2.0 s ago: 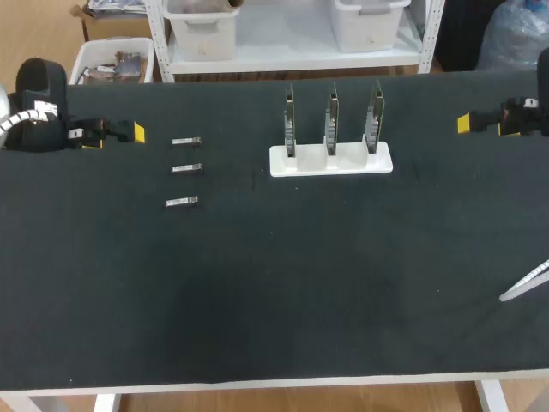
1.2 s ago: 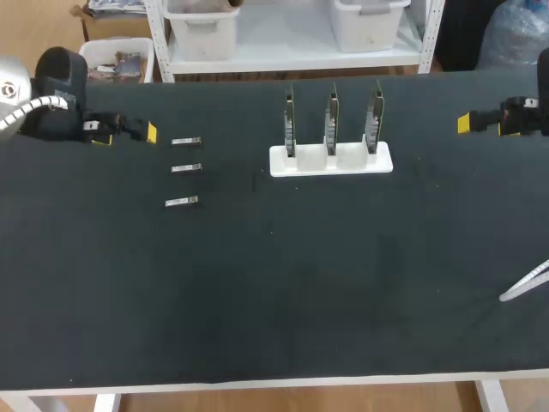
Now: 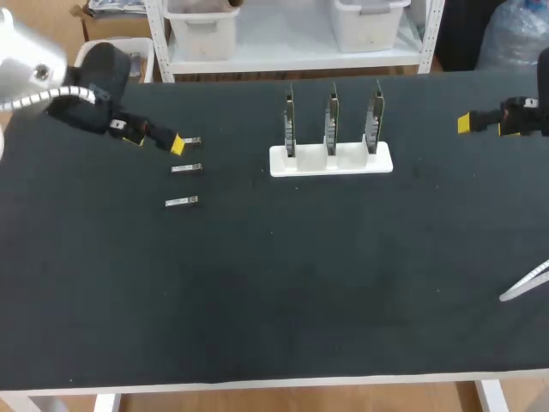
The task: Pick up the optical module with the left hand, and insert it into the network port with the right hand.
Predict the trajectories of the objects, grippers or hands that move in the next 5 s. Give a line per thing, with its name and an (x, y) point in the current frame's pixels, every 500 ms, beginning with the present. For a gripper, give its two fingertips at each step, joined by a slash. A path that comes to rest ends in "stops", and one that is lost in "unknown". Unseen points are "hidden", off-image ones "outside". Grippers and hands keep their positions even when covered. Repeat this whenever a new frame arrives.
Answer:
robot's left gripper: (142, 140)/(178, 149) (147, 147)/(179, 154) (146, 148)/(178, 155) (168, 152)/(194, 168) (158, 173)/(184, 185) (152, 183)/(178, 194) (156, 184)/(179, 200) (155, 187)/(175, 207) (152, 190)/(173, 208) (156, 171)/(177, 197) (168, 180)/(182, 207)

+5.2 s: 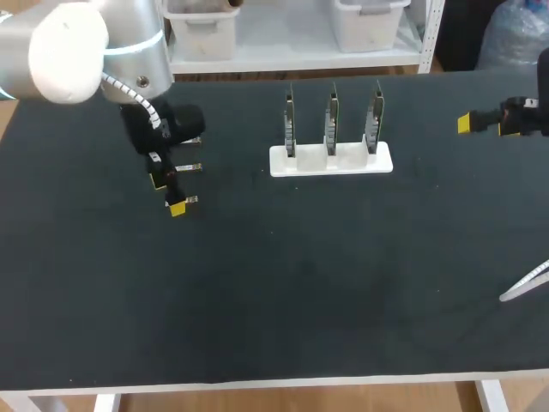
robot's left gripper: (161, 187)/(177, 212) (156, 188)/(173, 211) (155, 184)/(171, 210) (149, 192)/(164, 219) (160, 185)/(173, 213) (160, 185)/(172, 212) (170, 176)/(178, 206) (165, 185)/(176, 213) (164, 189)/(174, 218) stops

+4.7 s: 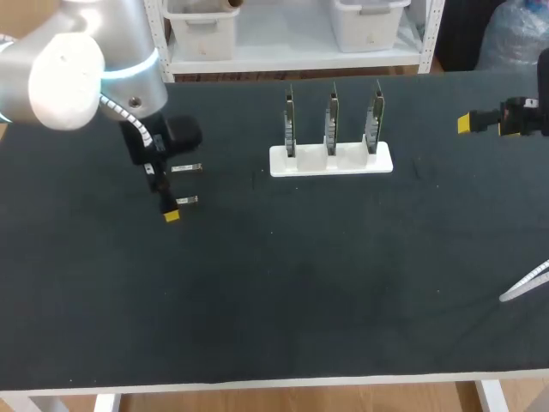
silver optical module: (182, 202) (182, 202) (183, 201) (184, 201) (186, 195) (192, 180) (197, 165) (198, 156) (200, 151) (216, 119) (218, 104)
robot's left gripper: (163, 188)/(172, 217) (165, 191)/(174, 220) (165, 189)/(173, 218) (170, 202)/(172, 211) (174, 204)/(174, 208) (176, 202)/(177, 206) (191, 174)/(191, 178) (189, 163)/(189, 168) (189, 164)/(188, 169) (213, 119)/(213, 124) (218, 105)/(218, 111)

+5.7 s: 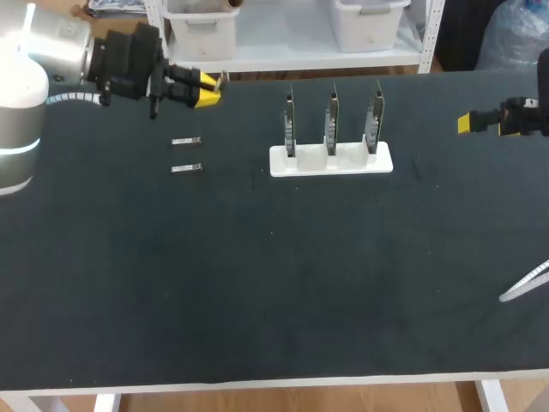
silver optical module: (220, 83) (254, 63) (273, 66) (275, 64) (275, 64) (279, 64) (287, 63) stops
robot's left gripper: (218, 88)/(218, 94) (256, 66)/(256, 72) (275, 73)/(275, 79) (276, 71)/(276, 77) (276, 71)/(276, 77) (277, 72)/(277, 78) (289, 67)/(289, 72) (298, 71)/(299, 75) (290, 76)/(290, 81) stops

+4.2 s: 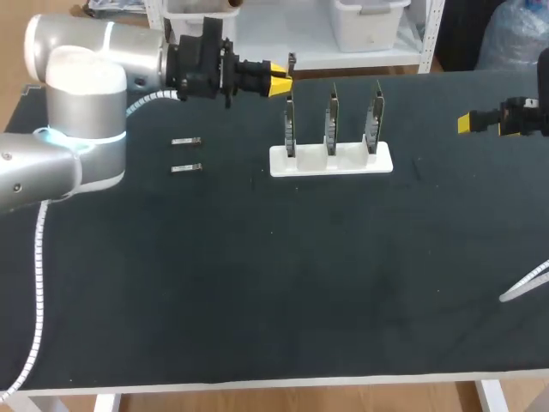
robot's right gripper: (462, 128)/(499, 130) (462, 128)/(499, 130) (447, 93)/(485, 89) (384, 112)/(416, 86) (383, 114)/(411, 86) (353, 94)/(376, 55) (341, 95)/(353, 46) (346, 97)/(347, 53) (320, 89)/(310, 46) (318, 77)/(302, 36) (300, 80)/(283, 42)

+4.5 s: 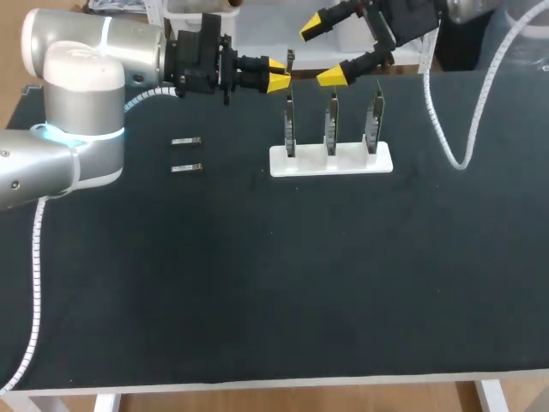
robot's right gripper: (318, 77)/(302, 36) (300, 80)/(283, 42) (296, 76)/(277, 40) (298, 75)/(279, 40) (300, 79)/(281, 44) (298, 81)/(280, 46) (295, 82)/(277, 47) (289, 68)/(283, 57) (289, 70)/(282, 55) (295, 82)/(277, 47) (297, 81)/(278, 45)

